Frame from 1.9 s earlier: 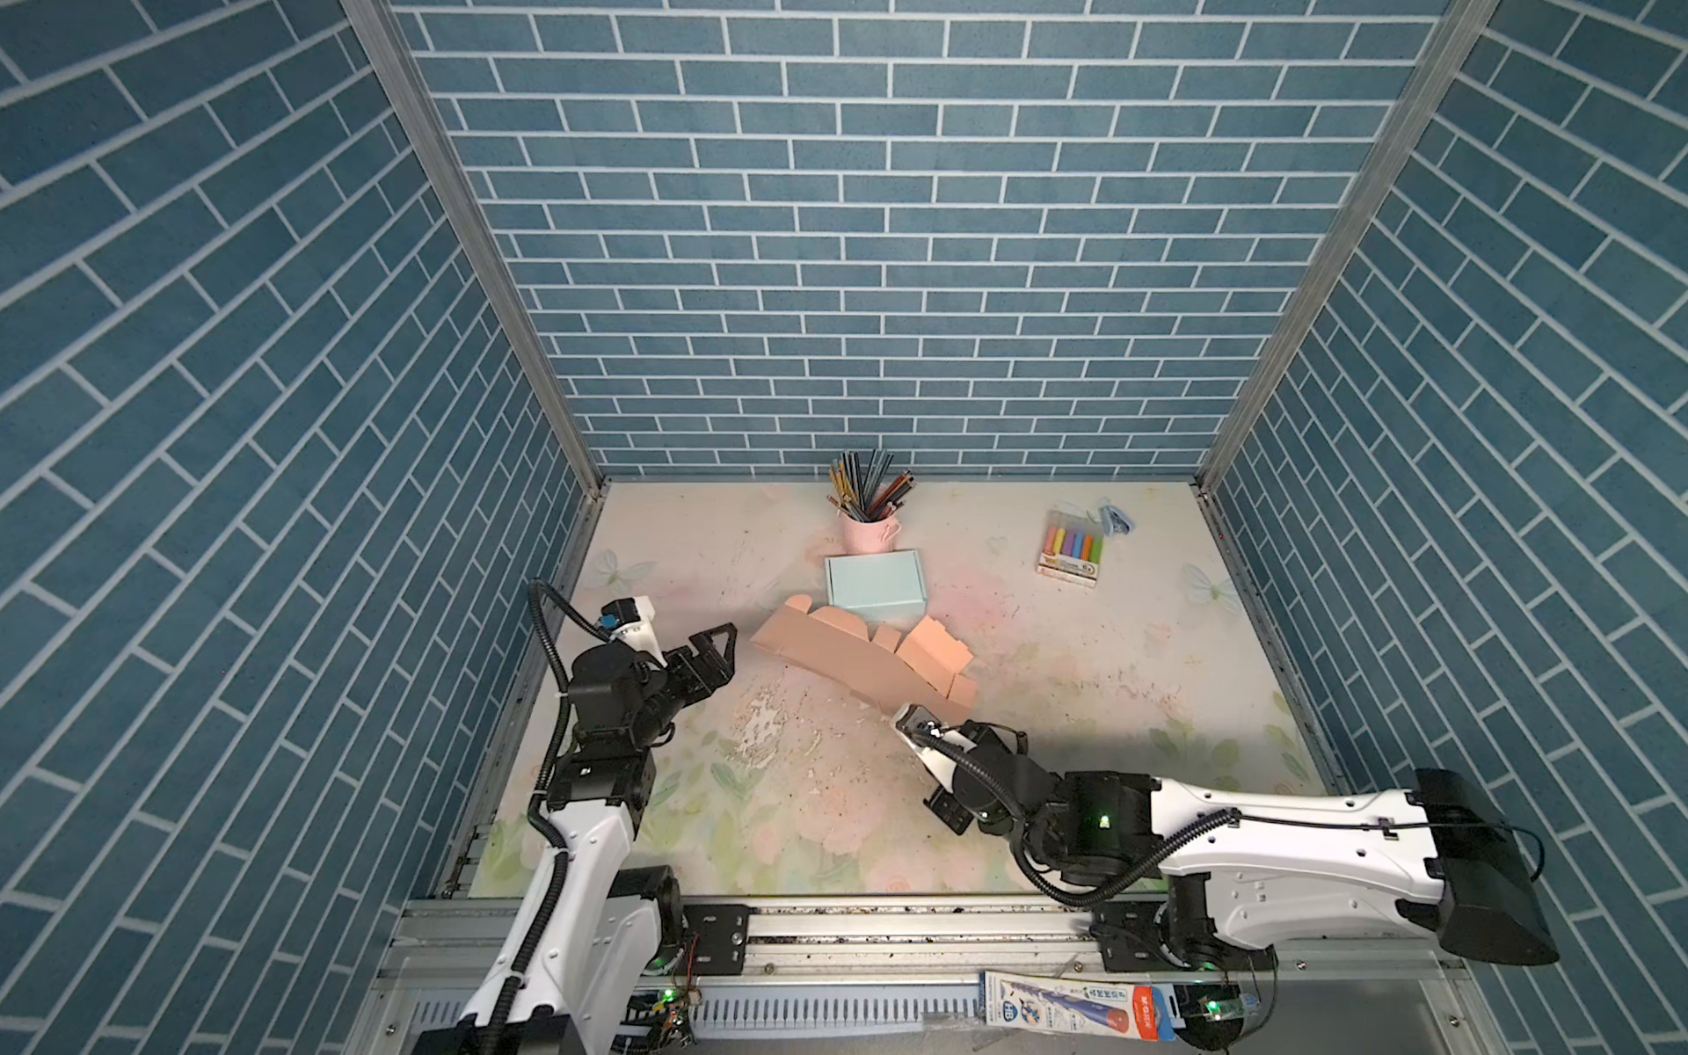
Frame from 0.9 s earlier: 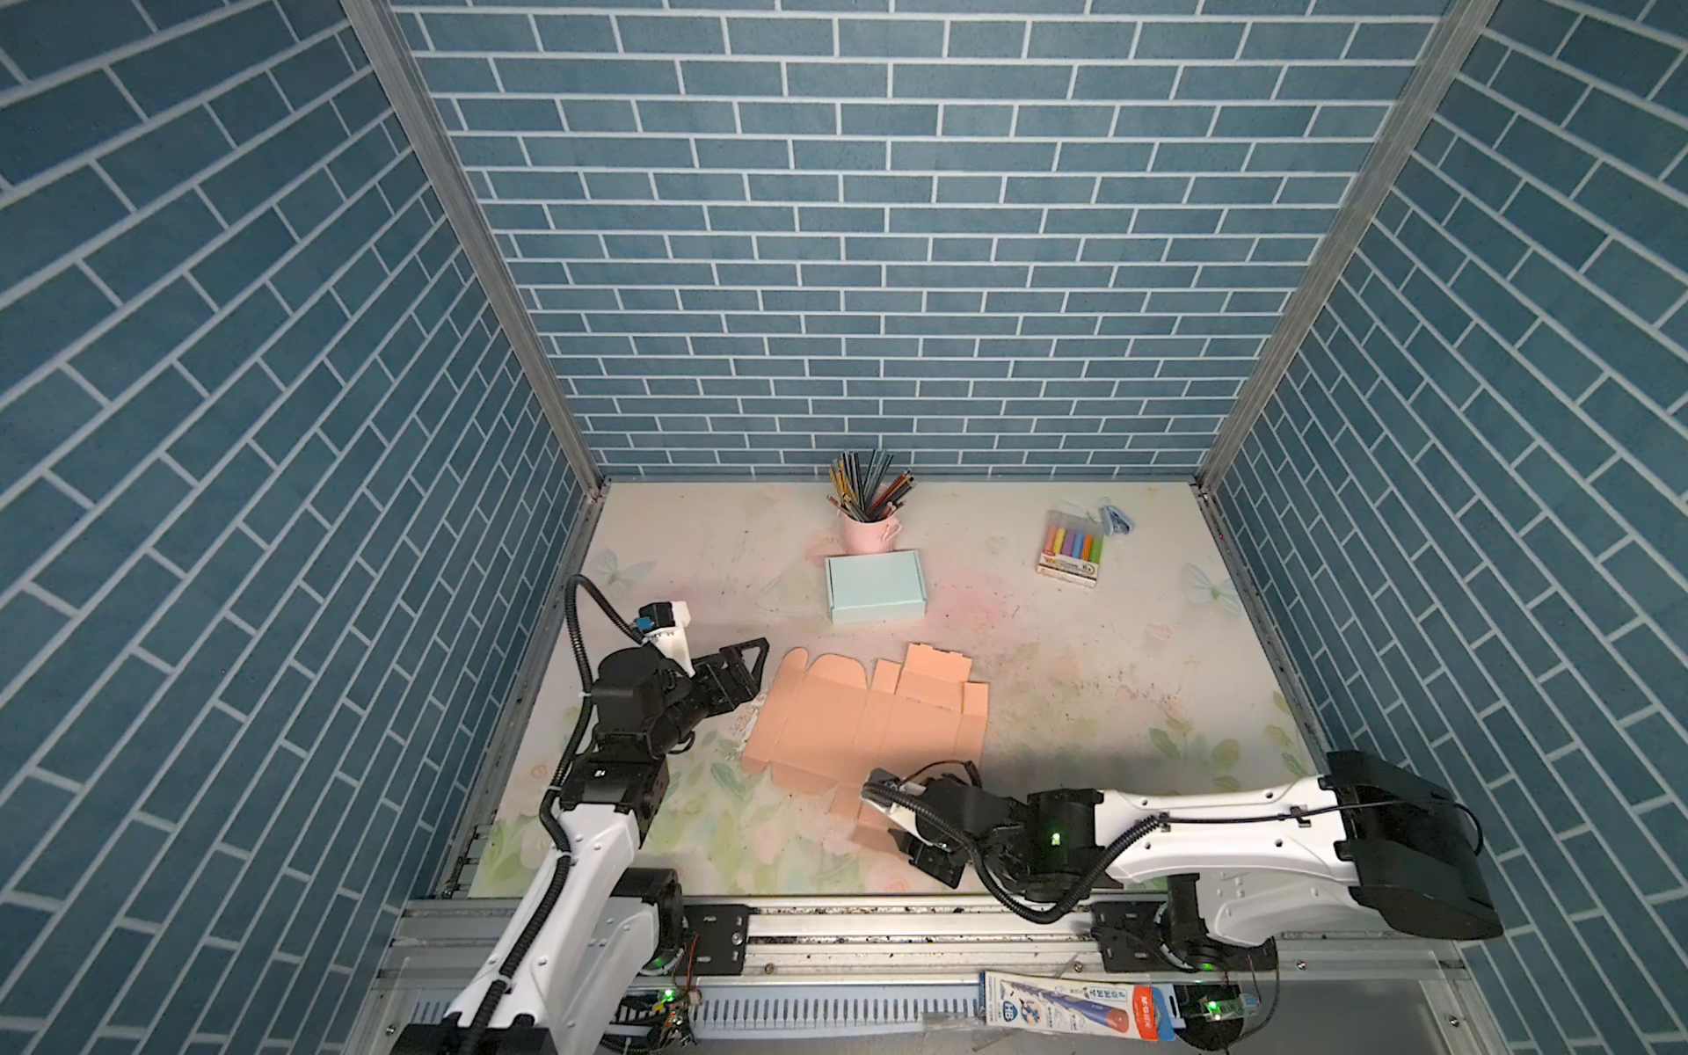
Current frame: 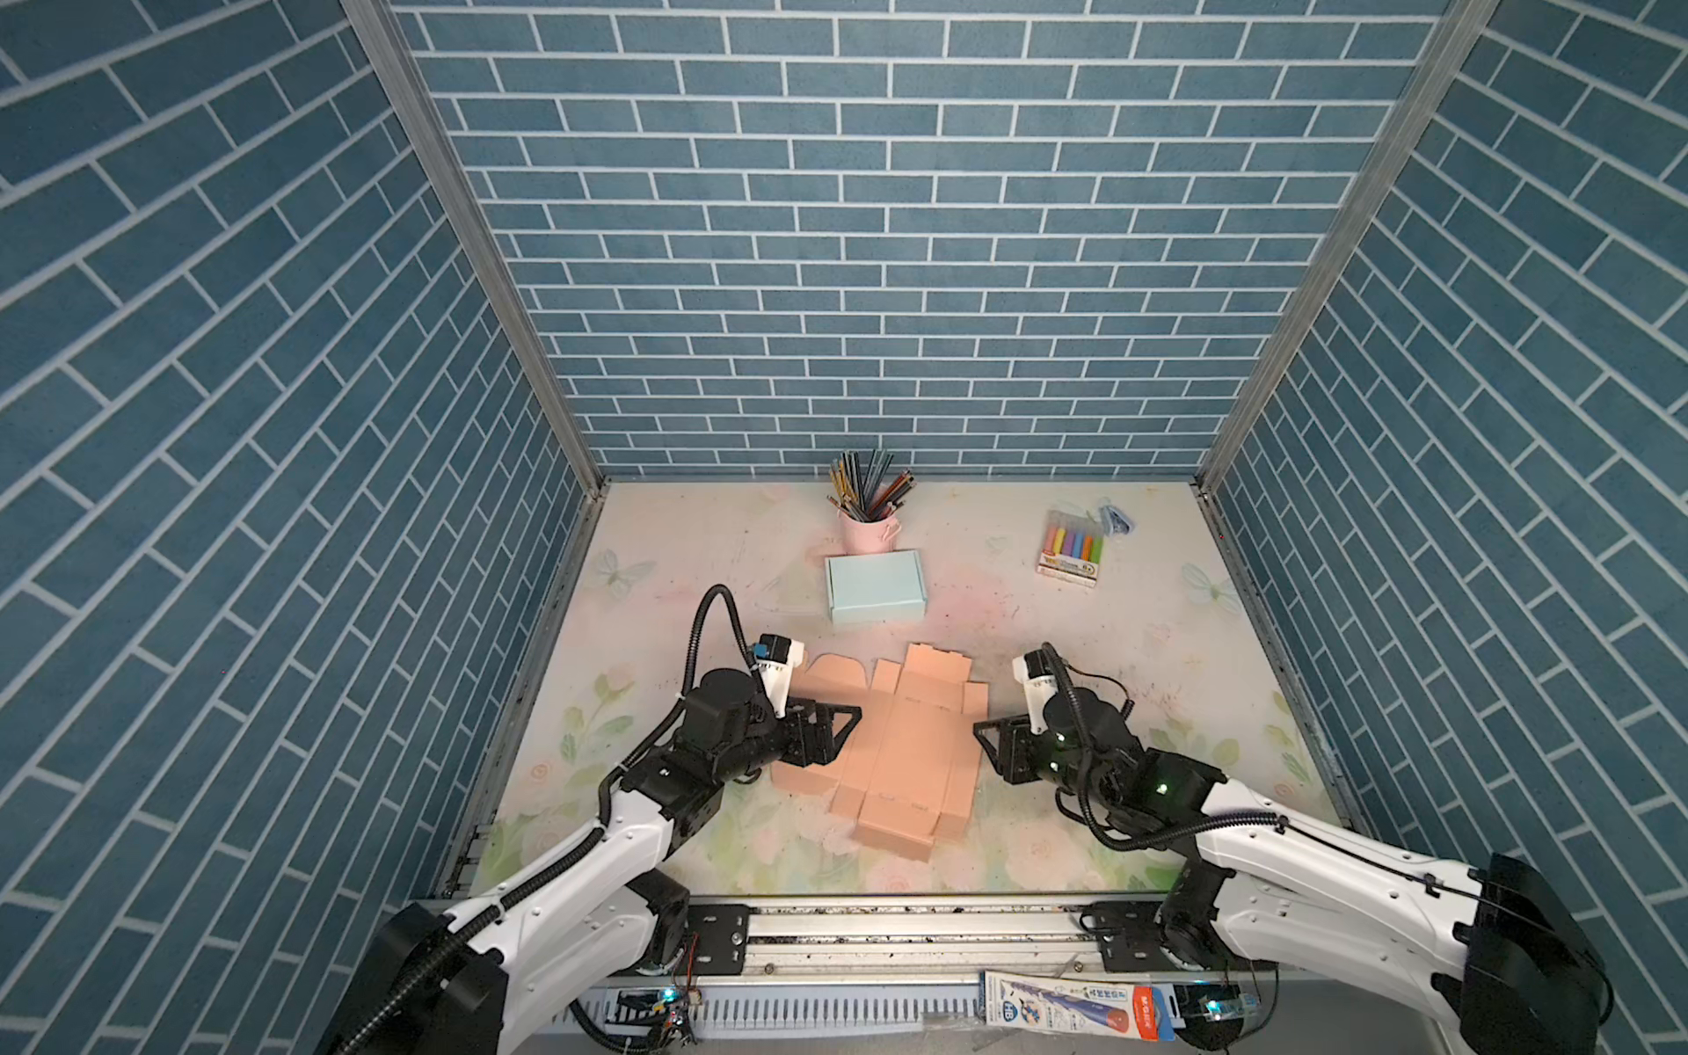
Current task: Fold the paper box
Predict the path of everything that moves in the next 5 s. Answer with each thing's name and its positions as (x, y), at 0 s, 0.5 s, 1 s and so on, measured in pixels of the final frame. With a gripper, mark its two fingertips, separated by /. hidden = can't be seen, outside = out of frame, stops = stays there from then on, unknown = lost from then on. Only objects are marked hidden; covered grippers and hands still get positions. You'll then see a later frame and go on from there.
salmon paper box: (878, 738) (878, 738) (878, 738) (878, 738) (878, 738) (878, 738) (877, 742) (886, 747) (904, 752) stops
robot's left gripper: (818, 705)/(860, 713) (864, 721)/(900, 743) (888, 743)/(923, 771) (887, 738)/(922, 766) (884, 732)/(921, 760) (879, 731)/(917, 758) (871, 729)/(912, 756) (865, 720)/(907, 746) stops

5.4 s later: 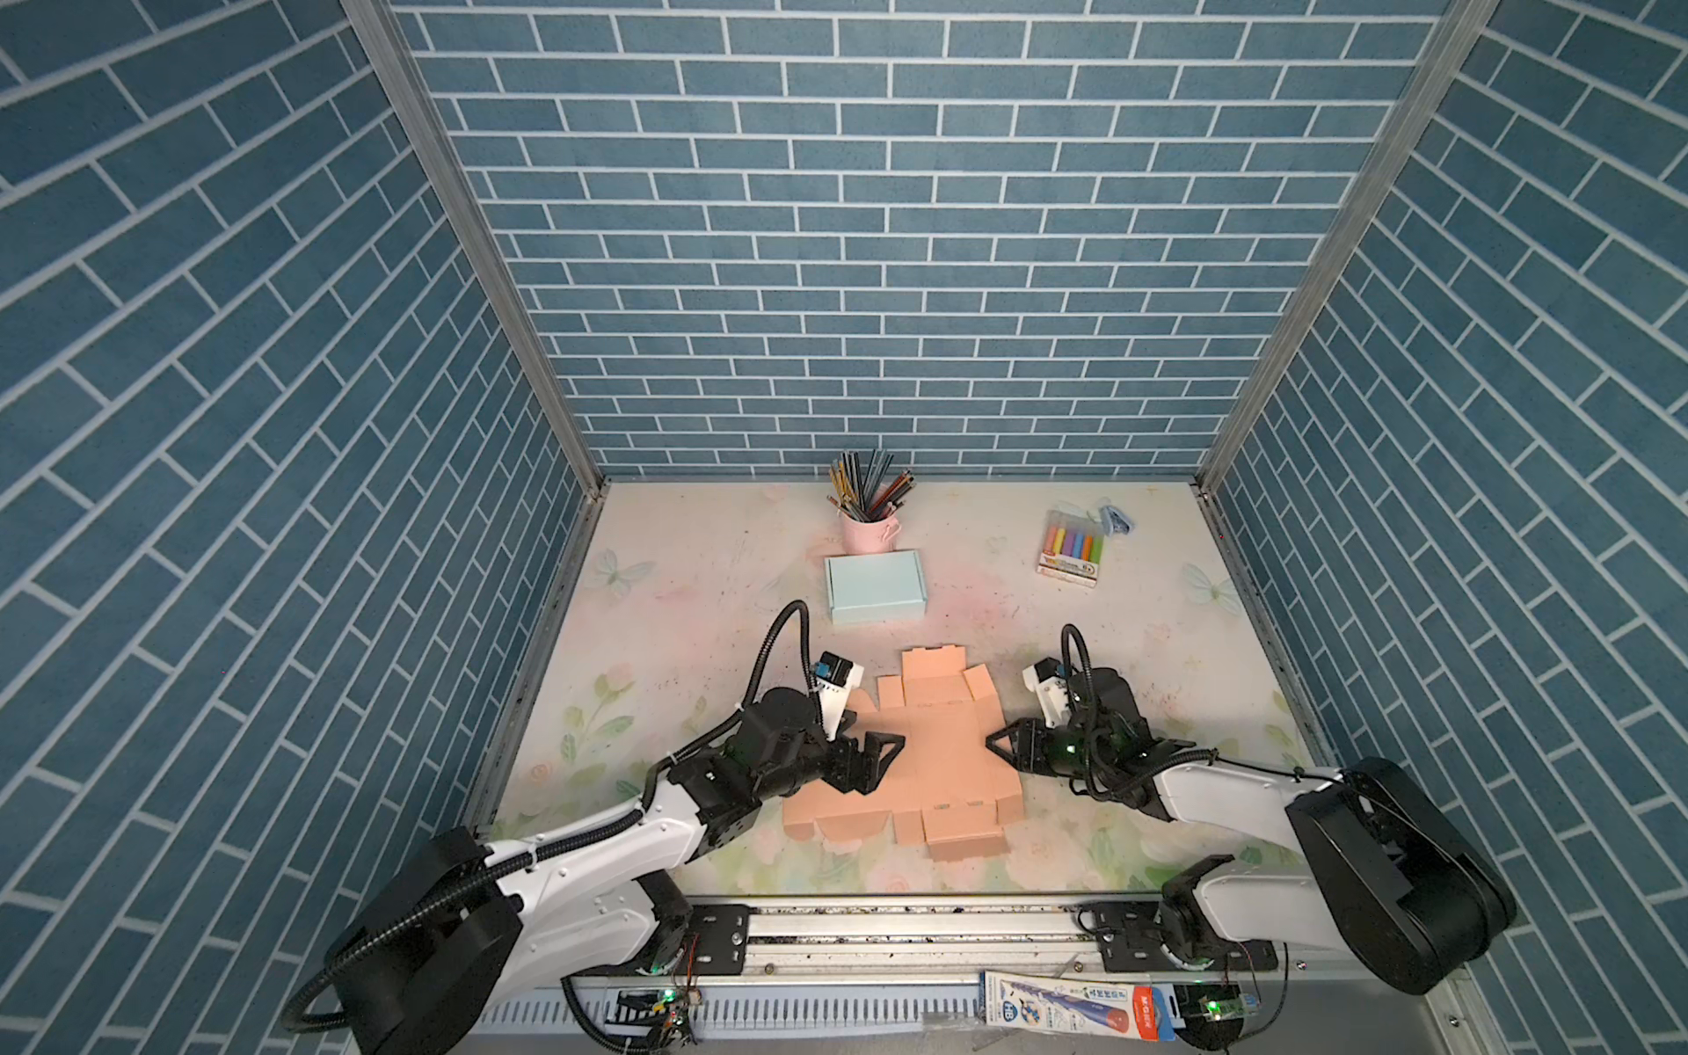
robot's left gripper: (858, 718)/(903, 742) (874, 724)/(898, 737) (916, 705)/(917, 705) (943, 672)/(944, 672) (953, 645)/(954, 645) (961, 657)/(962, 657) (963, 664)/(964, 664) (968, 691)/(969, 691) (965, 699)/(966, 699) (911, 686)/(912, 686) (883, 671)/(884, 671)

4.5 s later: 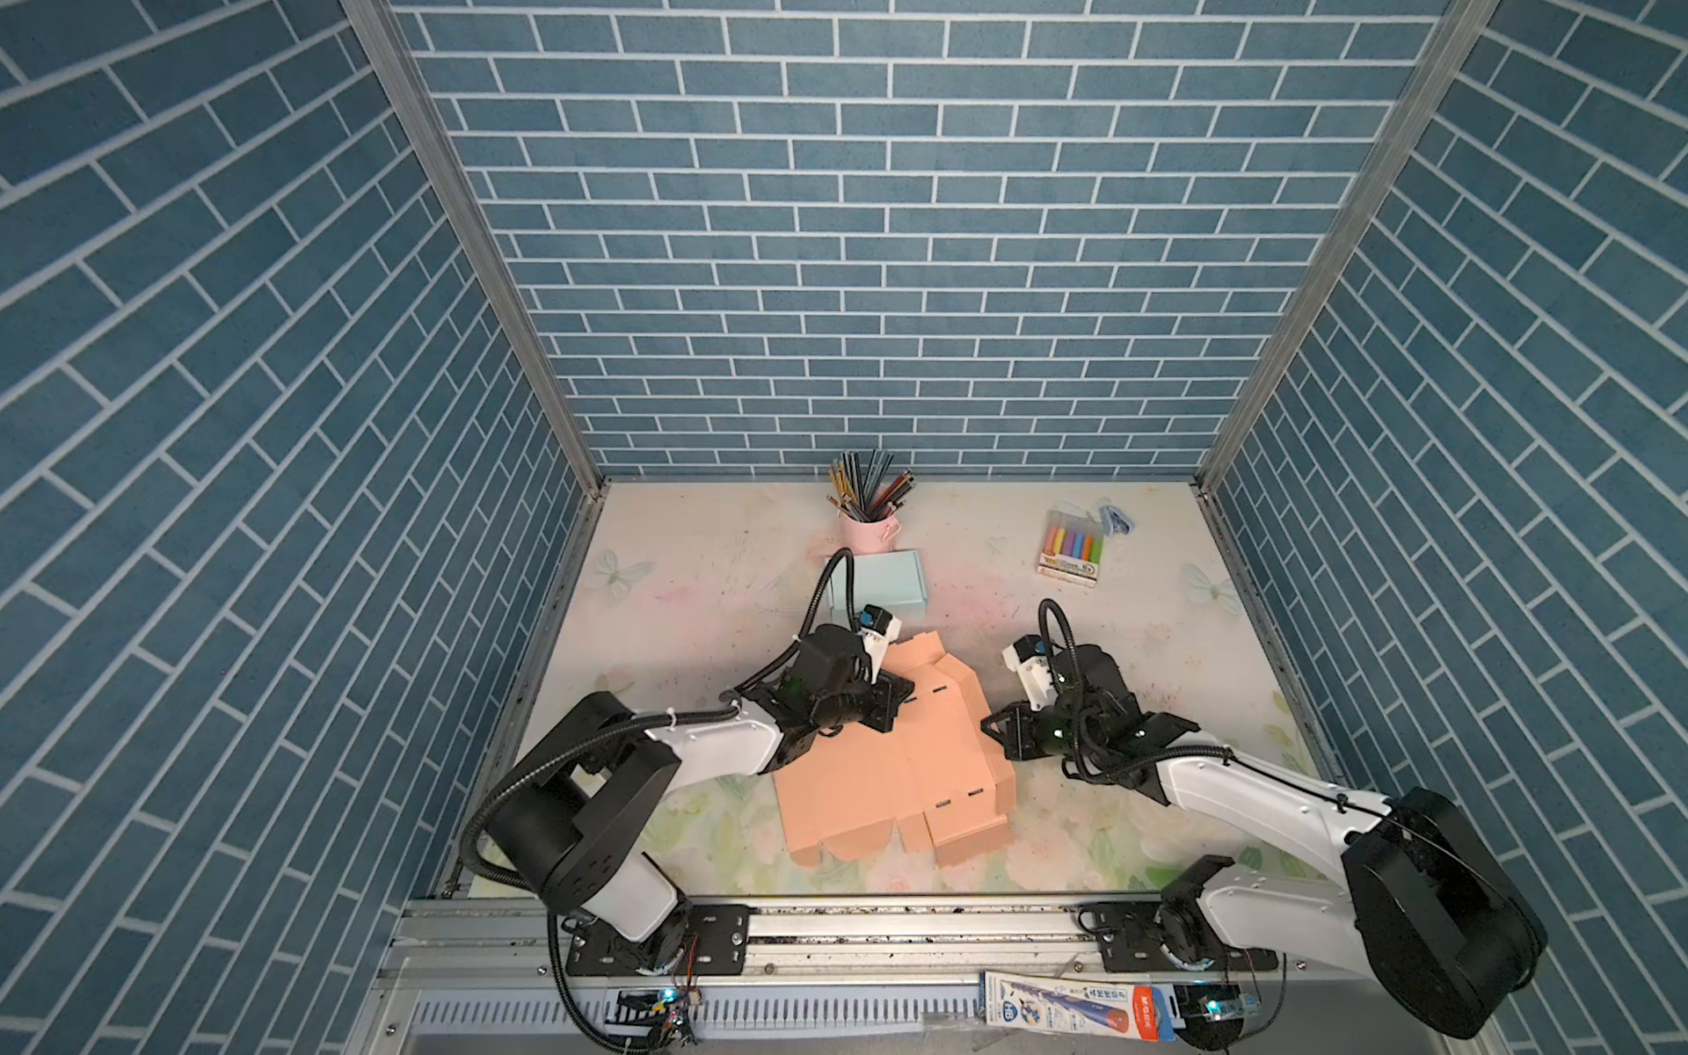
robot's left gripper: (911, 686)/(912, 686) (883, 671)/(884, 671) (860, 666)/(860, 666) (863, 668)/(864, 668) (861, 672)/(862, 672) (867, 680)/(867, 680) (848, 675)/(849, 675) (860, 683)/(861, 683) (878, 710)/(879, 711) (863, 705)/(863, 705) (820, 656)/(821, 656)
robot's right gripper: (982, 726)/(984, 726) (980, 726)/(982, 726) (979, 728)/(980, 728) (979, 728)/(979, 728) (978, 725)/(979, 725) (978, 725)/(979, 725) (976, 727)/(977, 726) (973, 724)/(974, 724) (967, 710)/(968, 710) (957, 712)/(958, 711) (959, 695)/(960, 694)

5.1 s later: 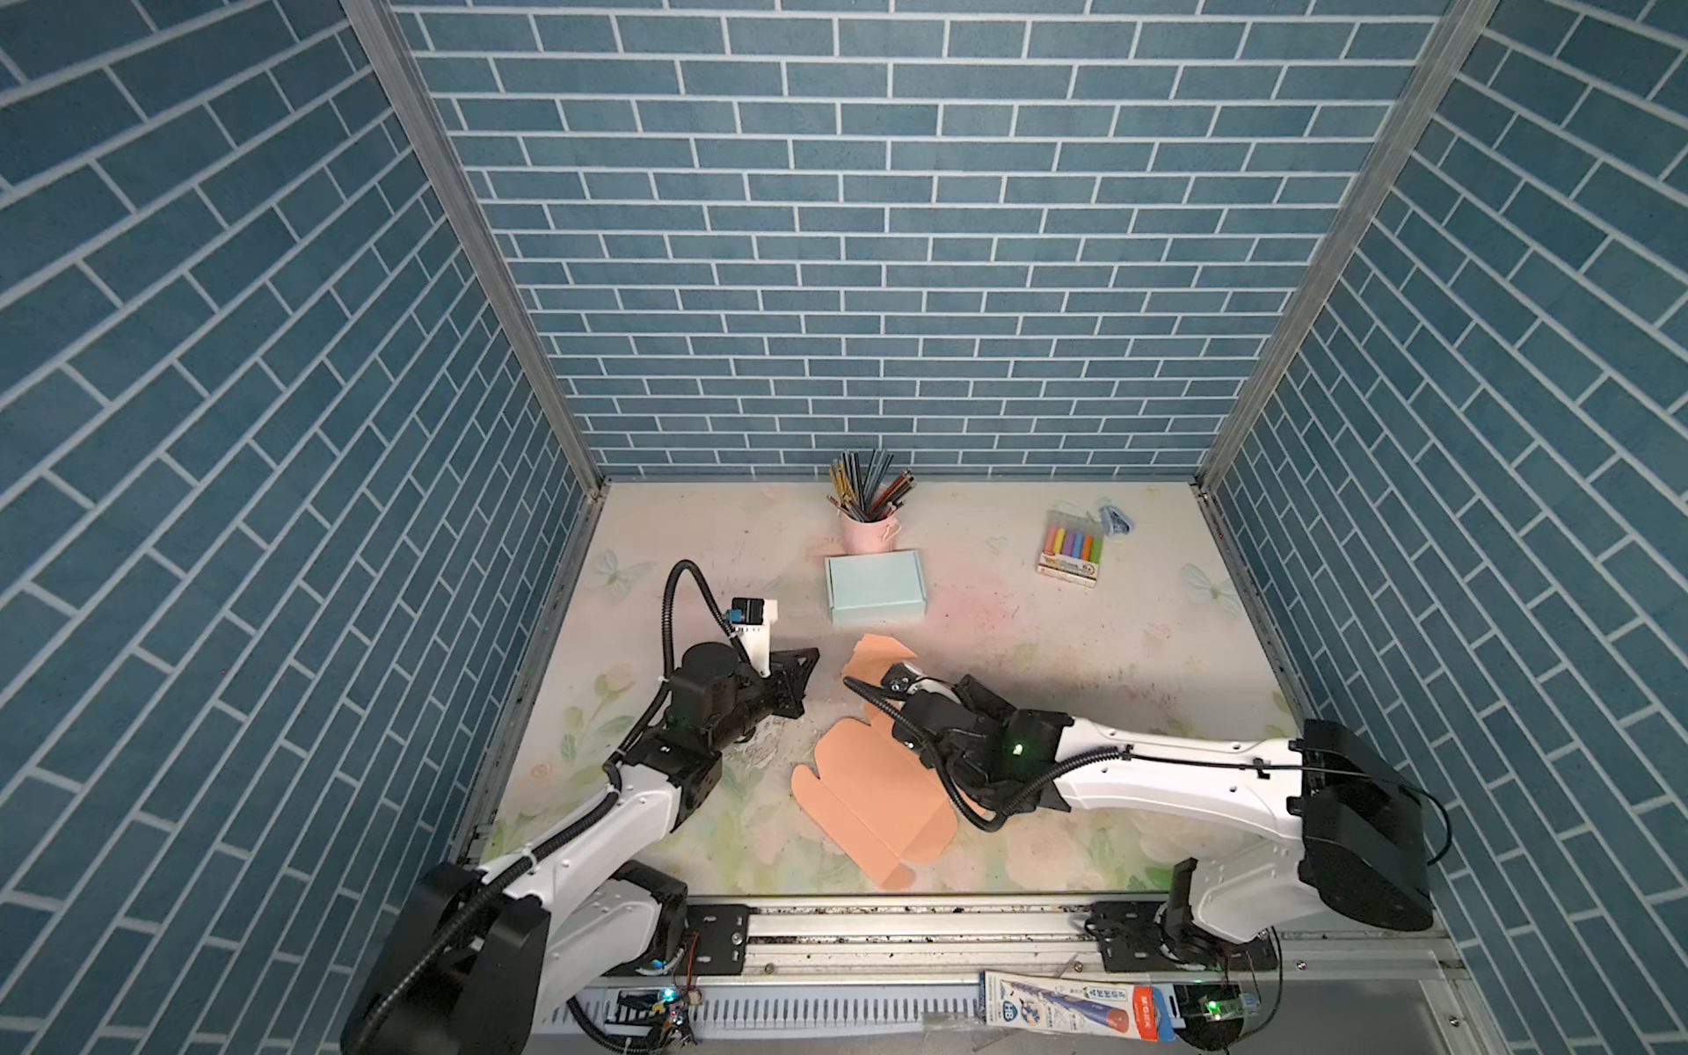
salmon paper box: (897, 765) (915, 783) (923, 786) (926, 789) (928, 791) (926, 791) (925, 789) (915, 791) (899, 797) stops
robot's left gripper: (816, 653)/(817, 653) (831, 660)/(832, 660) (840, 671)/(840, 671) (852, 692)/(852, 692) (862, 728)/(862, 728) (859, 733)/(871, 740) (859, 720)/(874, 731) (864, 718)/(872, 724) stops
robot's right gripper: (955, 695)/(956, 693) (937, 701)/(937, 699) (930, 699)/(931, 698) (928, 700)/(928, 699) (928, 705)/(929, 704) (925, 707)/(926, 706) (923, 709)/(923, 708) (922, 710)/(922, 709) (917, 722)/(919, 710) (904, 731)/(929, 690) (897, 673)/(923, 652)

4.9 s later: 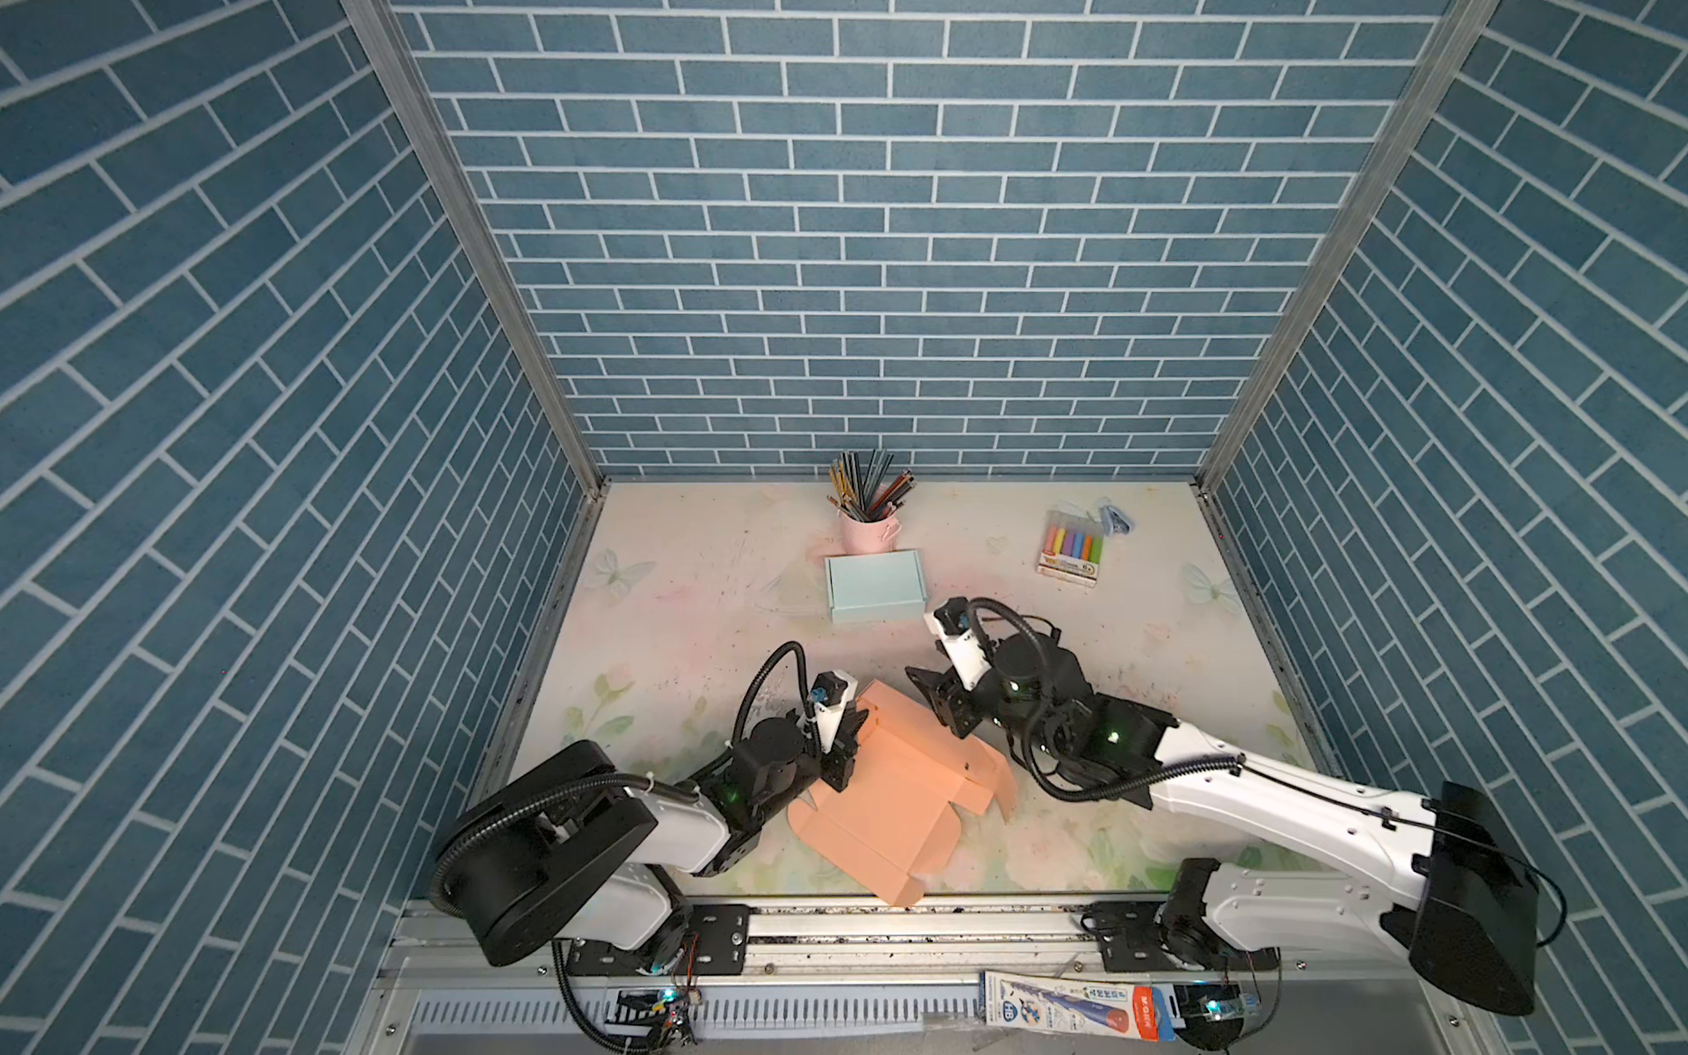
robot's right gripper: (907, 672)/(935, 648) (890, 695)/(912, 682) (876, 696)/(896, 687) (877, 706)/(894, 697) (877, 715)/(893, 708) (877, 719)/(893, 713) (879, 718)/(896, 712) (884, 716)/(900, 711) (884, 717)/(900, 711) (886, 717)/(902, 711) (909, 695)/(929, 683)

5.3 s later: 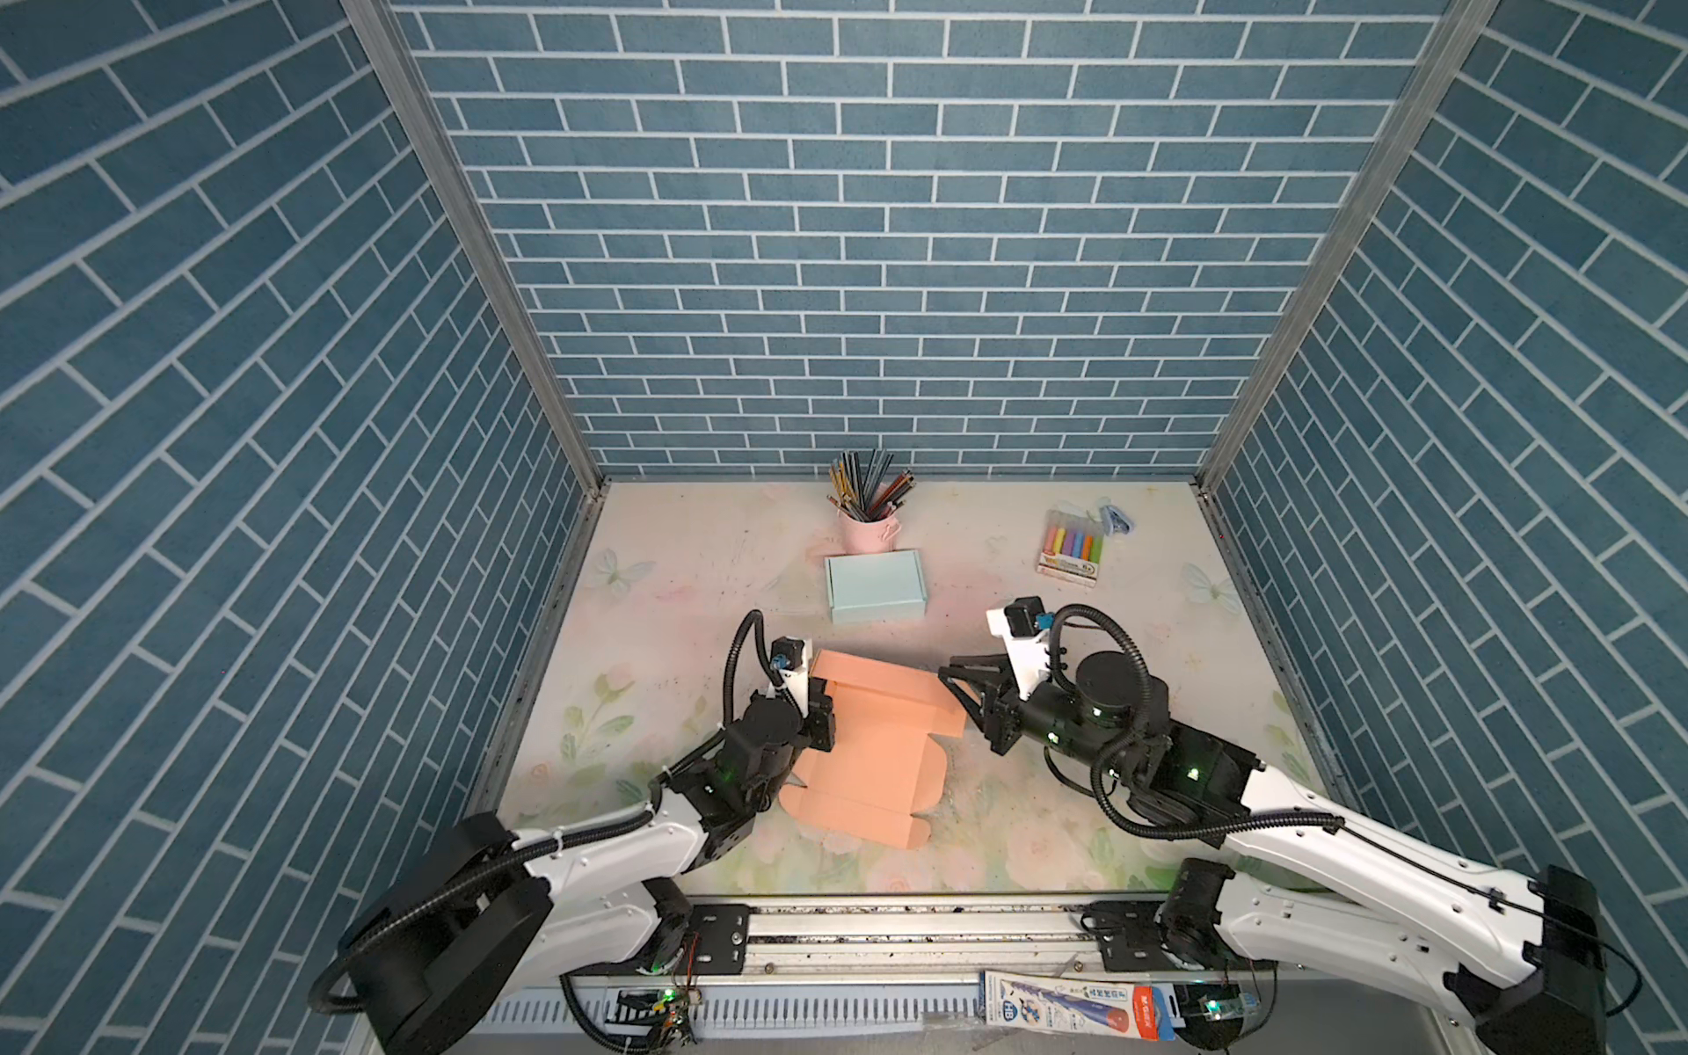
salmon paper box: (873, 746) (861, 739) (854, 742) (852, 736) (842, 718) (840, 708) (845, 705) (847, 698) (847, 694) (843, 710) (839, 727)
robot's left gripper: (822, 671)/(826, 672) (798, 670)/(801, 671) (792, 674)/(796, 674) (794, 673)/(797, 673) (777, 660)/(781, 659) (769, 650)/(772, 649) (780, 648)/(783, 648) (784, 646)/(787, 645) (782, 644)/(785, 644) (777, 647)/(780, 647) (784, 661)/(787, 661)
robot's right gripper: (940, 671)/(951, 663) (932, 689)/(934, 688) (913, 679)/(914, 678) (889, 662)/(889, 662) (928, 664)/(932, 660) (939, 691)/(940, 689) (922, 676)/(922, 675) (900, 666)/(901, 666) (895, 665)/(896, 664) (934, 678)/(940, 669) (952, 664)/(971, 637)

